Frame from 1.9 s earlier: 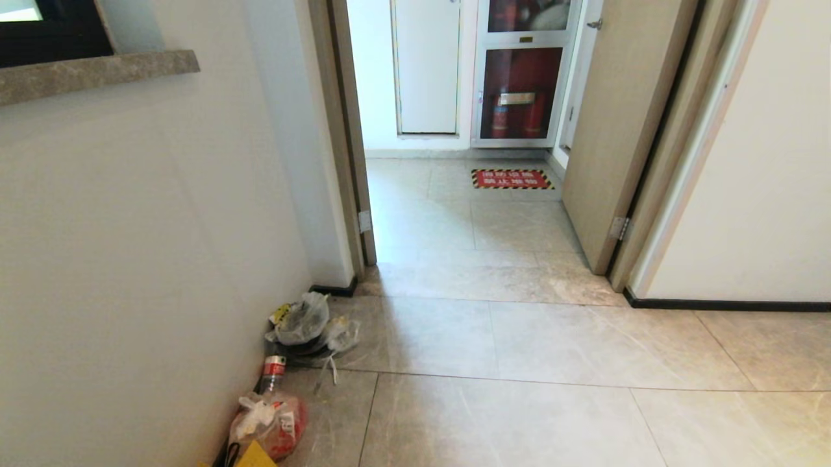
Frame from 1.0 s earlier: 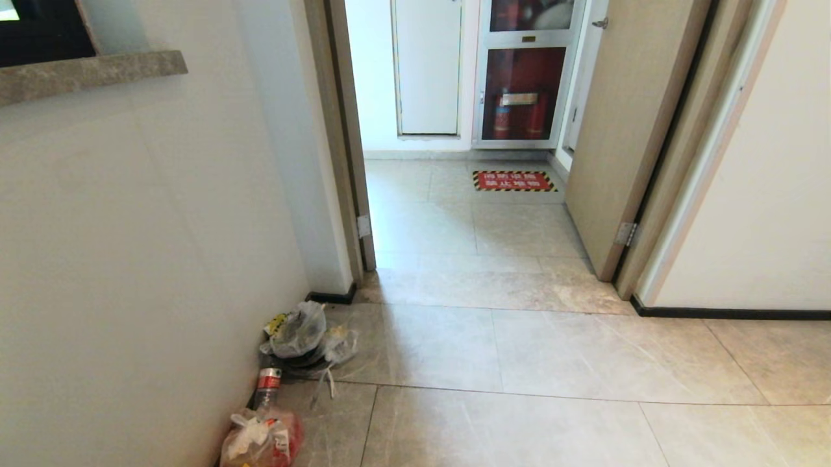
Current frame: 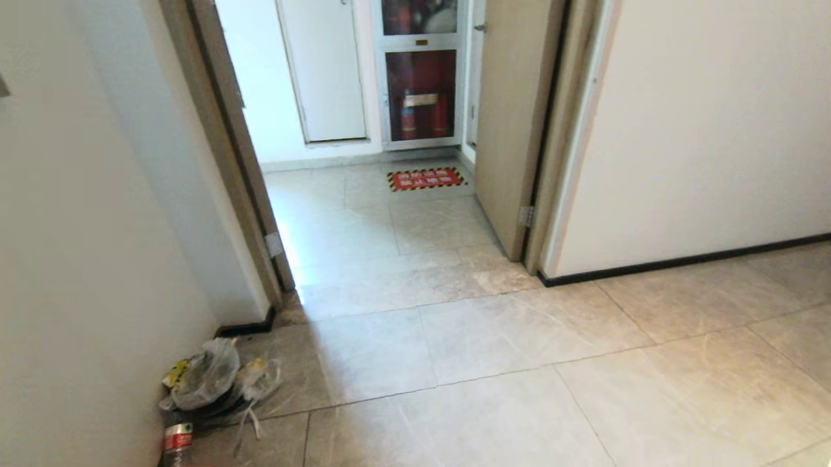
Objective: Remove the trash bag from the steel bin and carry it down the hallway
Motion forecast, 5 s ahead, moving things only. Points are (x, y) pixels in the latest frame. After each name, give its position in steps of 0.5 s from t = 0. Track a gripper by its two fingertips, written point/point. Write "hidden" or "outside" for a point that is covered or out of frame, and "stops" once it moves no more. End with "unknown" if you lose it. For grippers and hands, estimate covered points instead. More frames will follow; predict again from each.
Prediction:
white plastic bag with green print: hidden hidden hidden hidden hidden (826, 463) (717, 462) (677, 460) (734, 462) (775, 453) (721, 435)
robot's right gripper: outside outside outside outside outside outside outside outside outside outside (800, 435)/(803, 434)

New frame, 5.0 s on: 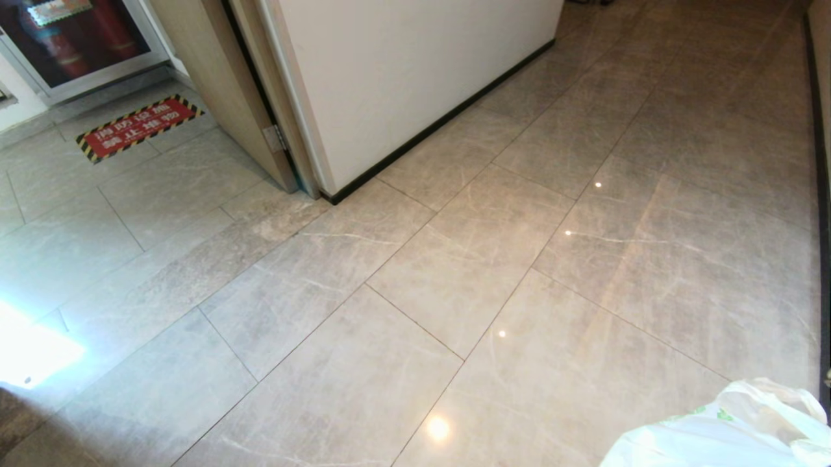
white plastic bag with green print: (721, 435) (629, 419) (580, 366) (585, 367) (571, 371) (566, 371) (568, 371) (571, 371) (566, 372) (561, 372) (558, 372)
robot's right gripper: (800, 435)/(803, 434) (691, 380)/(692, 379) (637, 328)/(639, 328) (623, 323)/(624, 322) (605, 325)/(607, 324) (597, 328)/(598, 327) (586, 333)/(605, 322) (599, 336)/(634, 317) (631, 362)/(677, 337) (682, 385)/(738, 359) (776, 407)/(789, 403)

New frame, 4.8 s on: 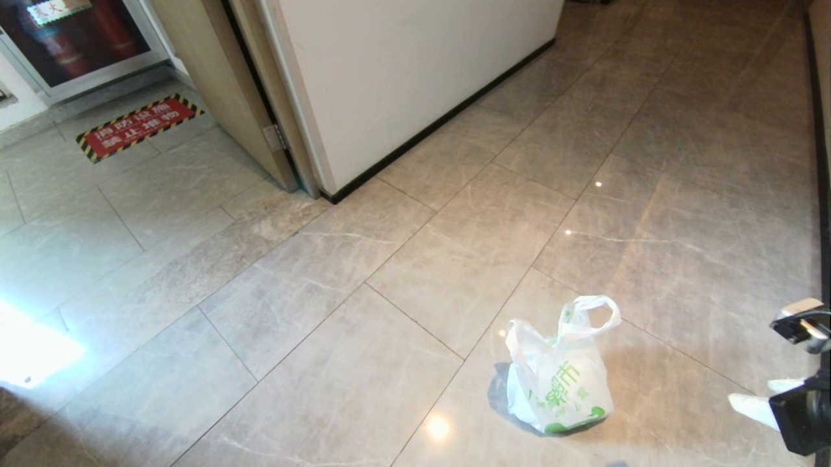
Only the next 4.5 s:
white plastic bag with green print: (558, 372) (558, 372) (558, 372) (558, 372) (558, 374) (557, 383) (555, 401) (552, 413) (550, 419) (549, 426)
robot's right gripper: (734, 391)/(773, 377) (817, 452)/(820, 451) outside outside stops

